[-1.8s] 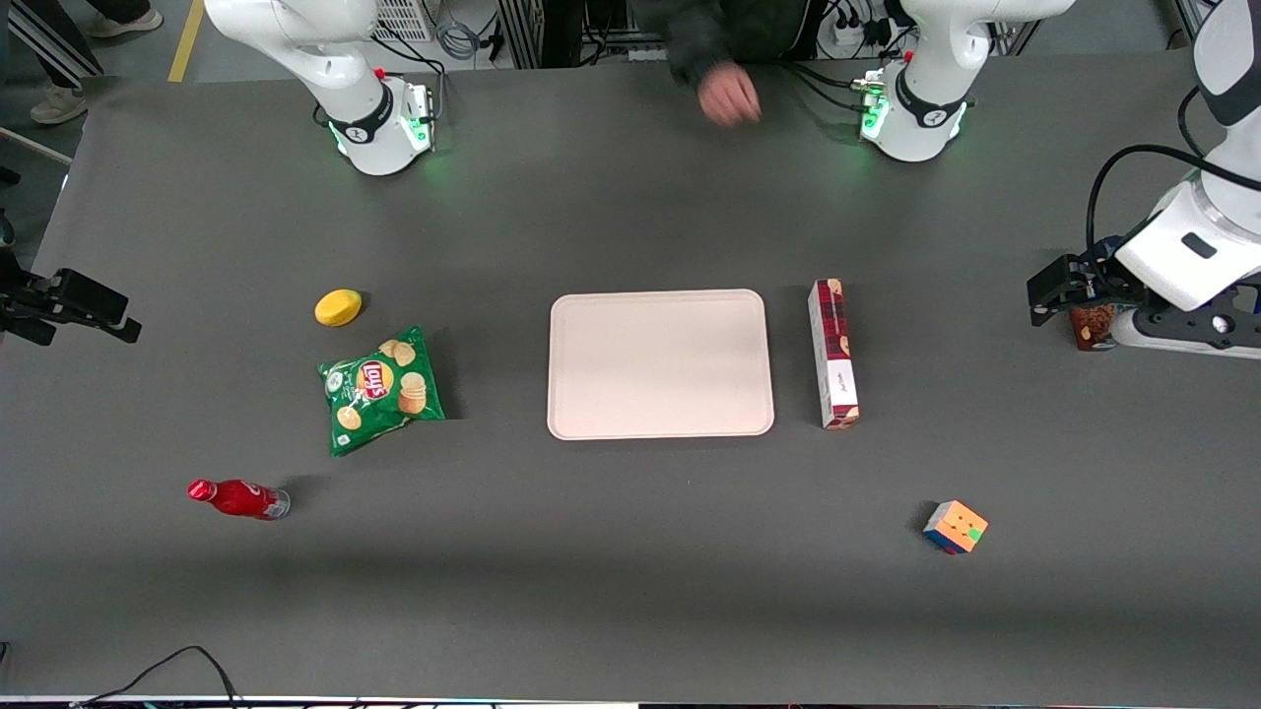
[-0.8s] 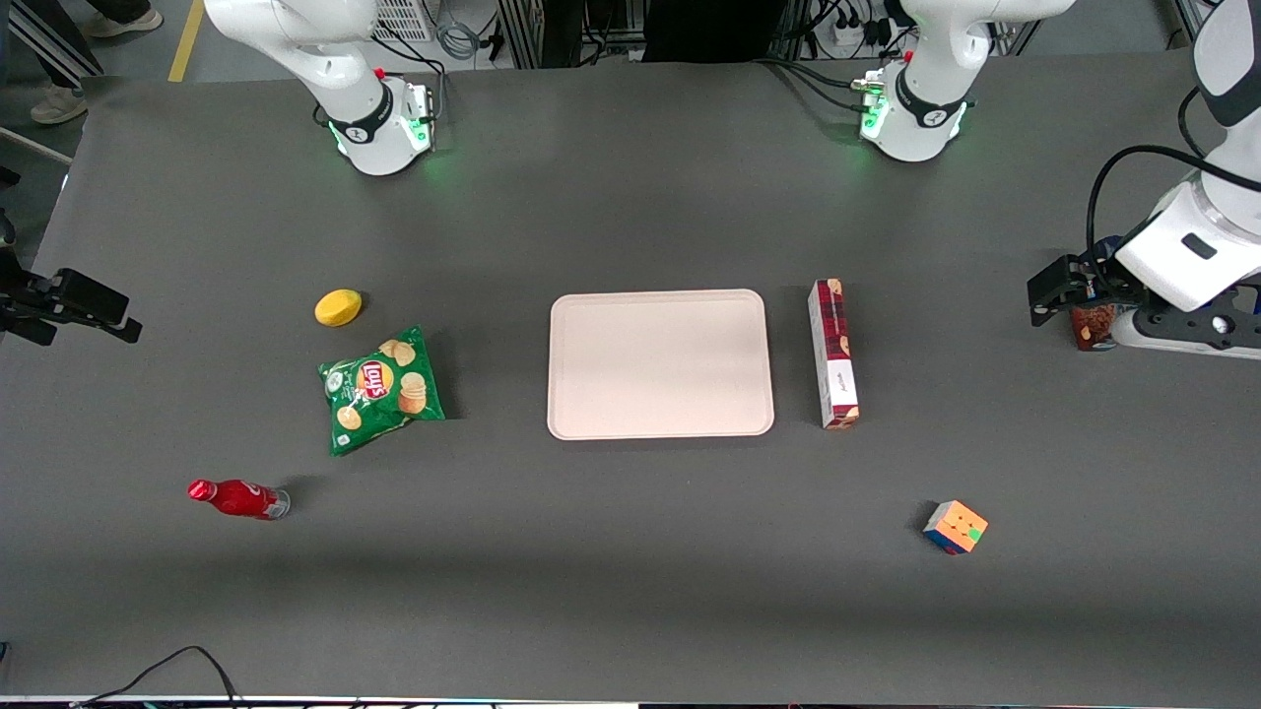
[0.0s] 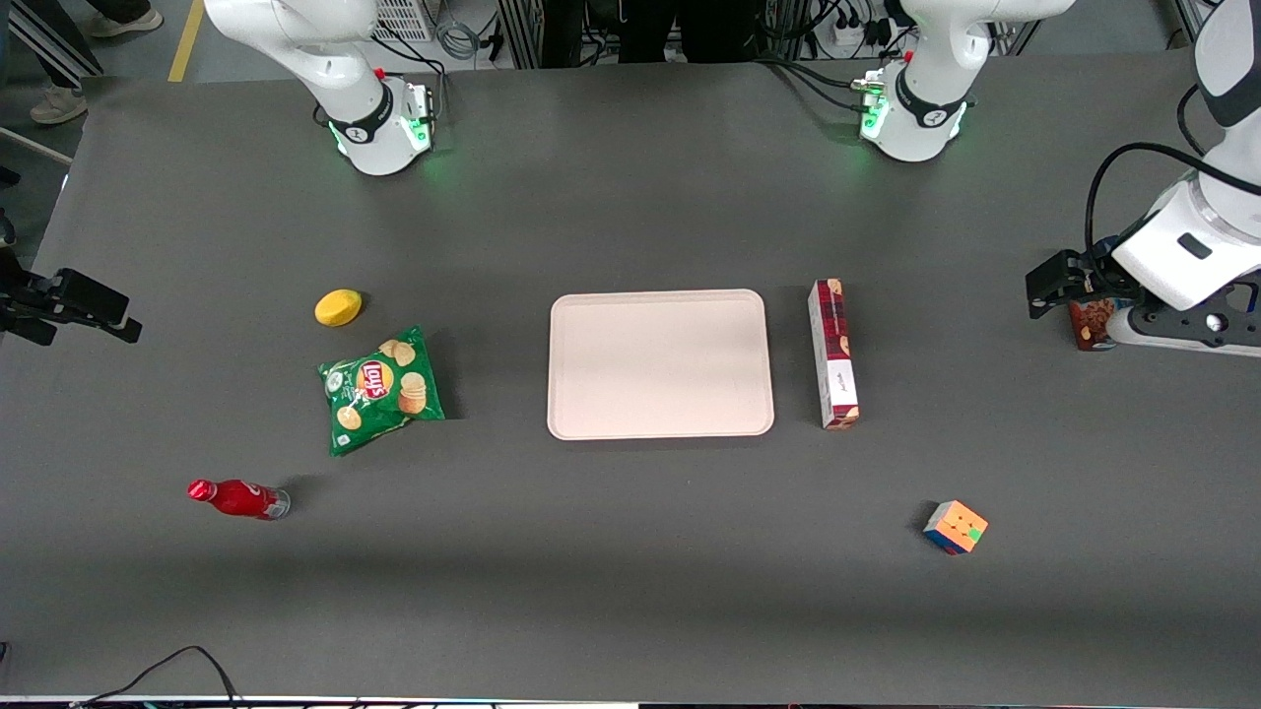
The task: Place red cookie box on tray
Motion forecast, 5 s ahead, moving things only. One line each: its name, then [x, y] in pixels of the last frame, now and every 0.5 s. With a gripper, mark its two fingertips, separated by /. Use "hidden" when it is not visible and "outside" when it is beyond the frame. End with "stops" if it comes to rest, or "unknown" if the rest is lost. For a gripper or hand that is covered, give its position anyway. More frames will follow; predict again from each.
gripper: [1034, 311]/[1120, 319] [1028, 300]/[1111, 308] [987, 301]/[1062, 307] [914, 314]/[981, 316] [865, 324]/[924, 327] [838, 323]/[893, 327] [801, 326]/[854, 333] [797, 333]/[849, 340] [797, 338]/[847, 347] [808, 351]/[837, 356] [823, 358]/[840, 361]

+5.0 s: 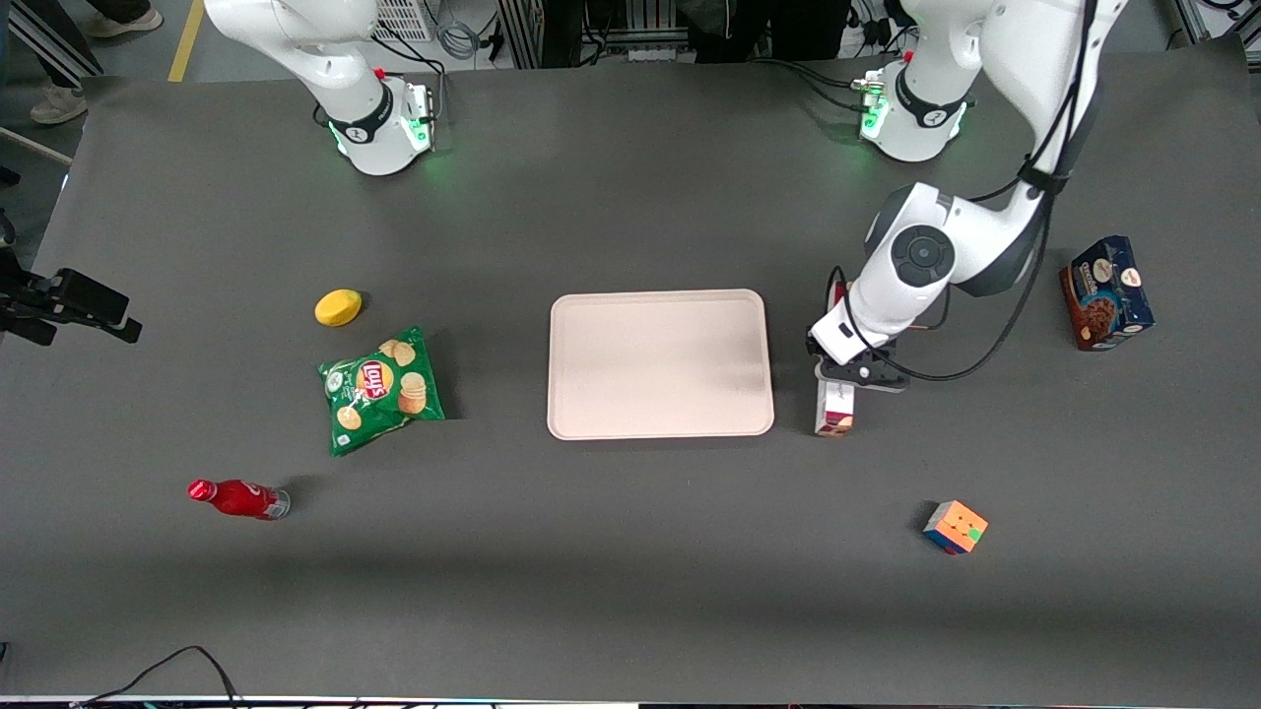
red cookie box: [835, 358] [853, 335] [870, 312] [802, 310] [745, 320] [733, 338] [729, 351] stops
gripper: [824, 358]/[841, 361] [870, 343]/[891, 345] [856, 316]/[878, 317] [772, 311]/[793, 310] [726, 316]/[745, 316] [724, 342]/[741, 341] [716, 349]/[732, 349] [715, 351]/[738, 351] [704, 351]/[755, 350] [709, 357]/[764, 353] [755, 299]/[828, 292]

